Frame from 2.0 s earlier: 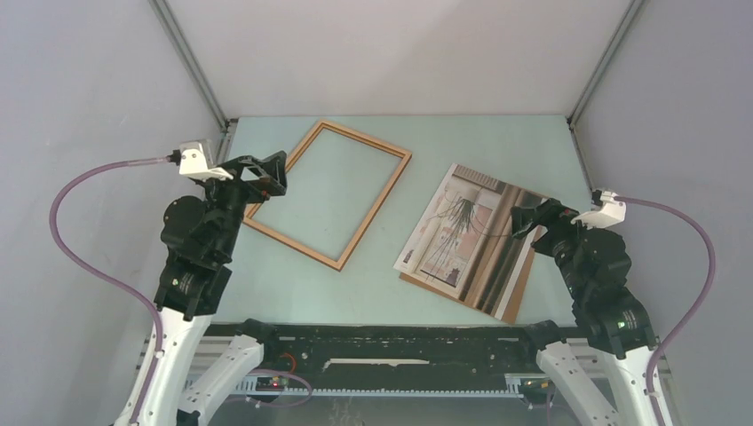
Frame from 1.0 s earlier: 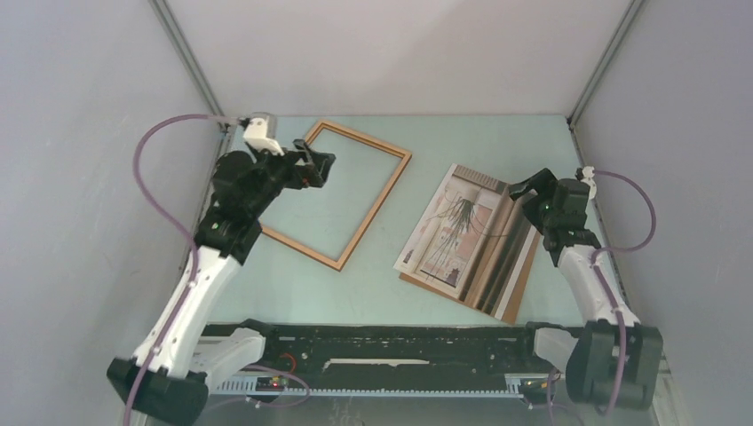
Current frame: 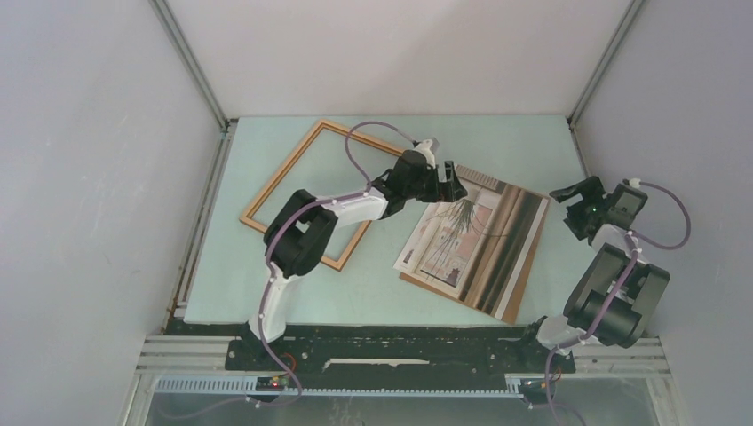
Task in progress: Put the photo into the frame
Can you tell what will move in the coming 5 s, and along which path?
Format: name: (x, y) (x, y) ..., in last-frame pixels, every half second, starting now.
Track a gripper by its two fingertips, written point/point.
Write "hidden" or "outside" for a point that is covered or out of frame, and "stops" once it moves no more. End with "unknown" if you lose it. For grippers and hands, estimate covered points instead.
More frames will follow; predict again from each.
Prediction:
clear plastic sheet: (474, 237) (474, 237) (474, 237) (474, 235) (475, 232) (477, 229) (478, 228) (478, 227) (478, 225) stops
robot's left gripper: (441, 191)/(465, 190) (436, 206)/(463, 207) (427, 203)/(454, 203) (430, 203)/(455, 203) (431, 203)/(455, 204) (433, 203)/(458, 204) (435, 203)/(459, 204) (435, 203)/(459, 203) (429, 202)/(454, 203) (366, 180)/(394, 176) (349, 227)/(376, 220)
robot's right gripper: (553, 193)/(565, 217) (547, 205)/(556, 229) (543, 204)/(548, 226) (541, 201)/(545, 222) (541, 193)/(544, 211) (524, 188)/(530, 204) (520, 188)/(527, 206) (515, 199)/(519, 224) (518, 211)/(518, 211) (508, 203)/(508, 203) (501, 195)/(501, 195)

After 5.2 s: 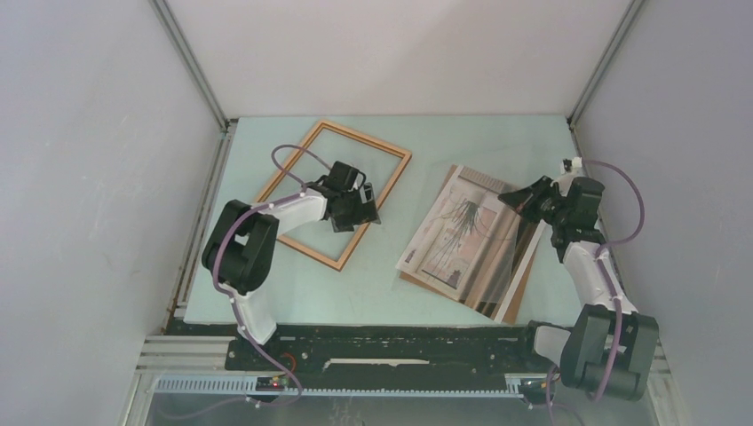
wooden picture frame: (328, 189) (350, 202) (362, 206) (368, 208) (365, 207) (365, 207) (364, 208) (358, 211) (351, 214) stops
clear plastic sheet: (473, 220) (480, 212) (481, 205) (473, 197) (442, 188) (412, 186) (397, 190) (379, 198) (361, 206) (351, 212) (351, 213)
robot's left gripper: (354, 228)/(379, 221) (386, 240)/(408, 229) (409, 242)/(427, 227) (391, 229)/(409, 215) (300, 203)/(326, 188) (288, 216)/(314, 209) (292, 220)/(301, 217) (286, 237)/(289, 236) (286, 244)/(288, 243) (277, 221)/(298, 209) (278, 214)/(298, 199)
robot's right gripper: (501, 196)/(501, 196) (518, 172)/(518, 172) (524, 164)/(524, 164) (514, 153)/(514, 153) (480, 147)/(480, 147) (456, 148)/(456, 148) (442, 151)/(442, 151) (426, 150)/(426, 150) (410, 172)/(410, 172) (402, 178)/(405, 181) (404, 194)/(410, 200)

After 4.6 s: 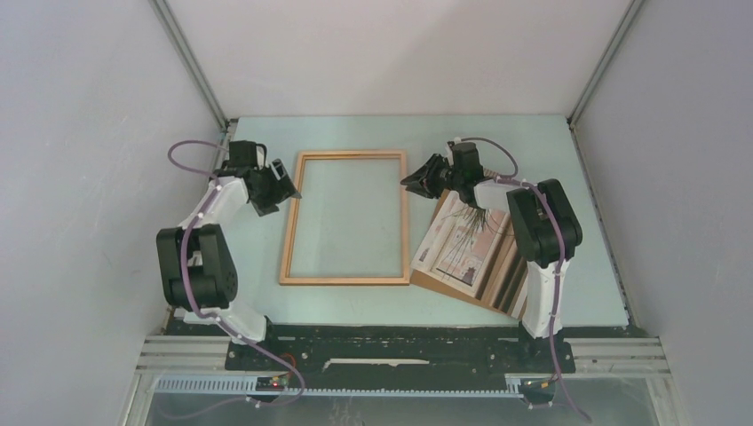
robot's right gripper: (402, 182)/(406, 187) (406, 197)/(412, 204) (406, 196)/(406, 197) (402, 195)/(402, 195) (386, 185)/(386, 185) (381, 182)/(381, 182) (379, 179)/(379, 179) stops

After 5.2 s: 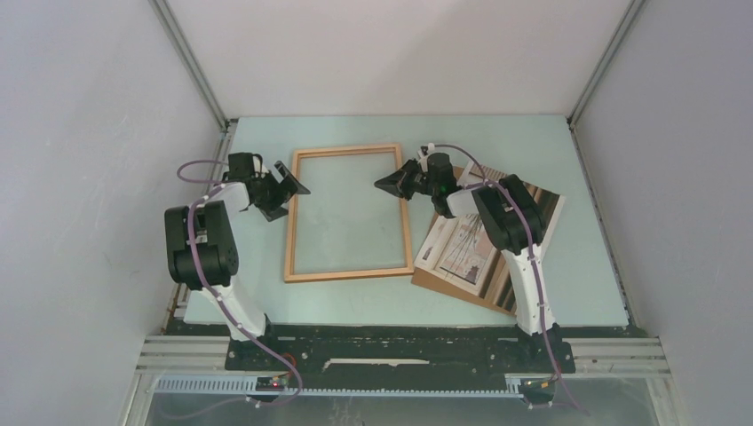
wooden picture frame: (347, 212) (345, 212) (345, 212) (345, 212) (345, 212) (345, 212) (345, 212) (345, 212) (345, 212) (333, 222) (325, 227)
clear plastic sheet: (345, 209) (344, 211) (344, 211) (344, 211) (344, 211) (345, 212) (345, 212) (345, 212) (345, 212) (333, 222) (325, 227)
robot's left gripper: (290, 211)/(308, 192) (285, 213)/(305, 194) (281, 212)/(298, 203) (283, 217)/(292, 213) (284, 217)/(291, 214) (284, 216)/(290, 214) (284, 216)/(290, 214) (278, 212)/(300, 203) (272, 210)/(296, 194) (285, 195)/(306, 179) (288, 167)/(312, 153)
robot's right gripper: (376, 183)/(376, 183) (372, 187)/(373, 189) (369, 189)/(373, 193) (369, 191)/(373, 195) (365, 189)/(374, 196) (373, 187)/(392, 196) (395, 187)/(417, 192) (392, 178)/(414, 182) (388, 180)/(403, 185) (376, 231)/(389, 237) (387, 215)/(407, 220)

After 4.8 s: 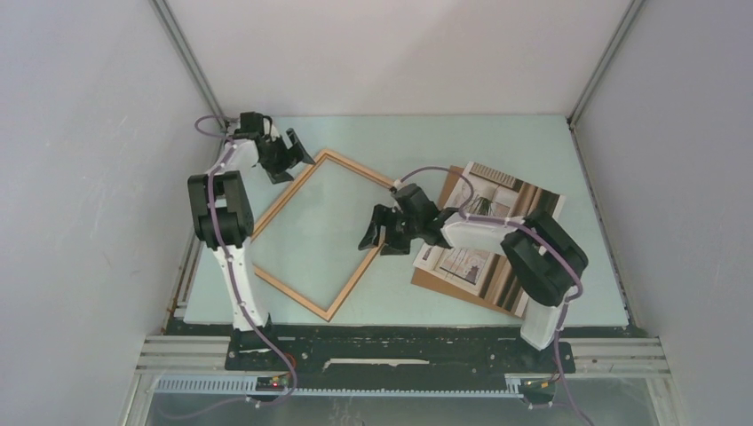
wooden picture frame: (325, 227) (325, 227) (325, 227) (325, 227) (325, 227) (326, 226) (332, 222) (341, 216) stops
clear plastic sheet: (325, 227) (325, 227) (325, 227) (325, 227) (325, 227) (326, 226) (332, 222) (341, 216) stops
robot's left gripper: (294, 178)/(314, 163) (275, 191)/(301, 172) (288, 296)/(310, 270) (292, 301)/(312, 274) (294, 299)/(314, 272) (297, 298)/(316, 271) (298, 295)/(317, 268) (335, 278)/(355, 260) (352, 270)/(370, 265) (398, 259)/(420, 261) (406, 249)/(434, 252)
robot's right gripper: (362, 245)/(381, 250) (405, 171)/(420, 176) (395, 177)/(407, 180) (394, 182)/(404, 185) (393, 185)/(402, 187) (391, 198)/(400, 200) (396, 187)/(413, 190) (416, 230)/(438, 235) (439, 228)/(464, 236) (493, 236)/(513, 254) (497, 244)/(514, 262)

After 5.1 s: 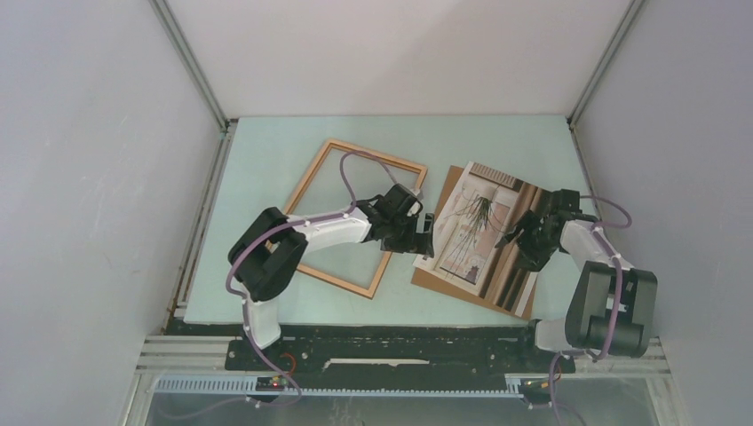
photo of a plant: (491, 234) (490, 235) (490, 235) (492, 234) (491, 234) (490, 234) (488, 234) (475, 232) (380, 211) (266, 201) (280, 231)
robot's left gripper: (404, 251)/(432, 254) (414, 254)/(442, 254) (420, 258)/(447, 256) (430, 251)/(455, 246) (438, 243)/(458, 234) (435, 247)/(451, 240) (439, 247)/(440, 247) (421, 235)/(421, 235) (339, 175)/(339, 175) (267, 144)/(267, 144) (338, 180)/(338, 180)
robot's right gripper: (498, 246)/(515, 264) (496, 247)/(511, 266) (494, 245)/(508, 263) (493, 244)/(506, 262) (493, 243)/(506, 262) (492, 243)/(505, 261) (493, 245)/(504, 260) (484, 244)/(501, 257) (479, 227)/(498, 236) (475, 232)/(493, 241) (465, 232)/(483, 241)

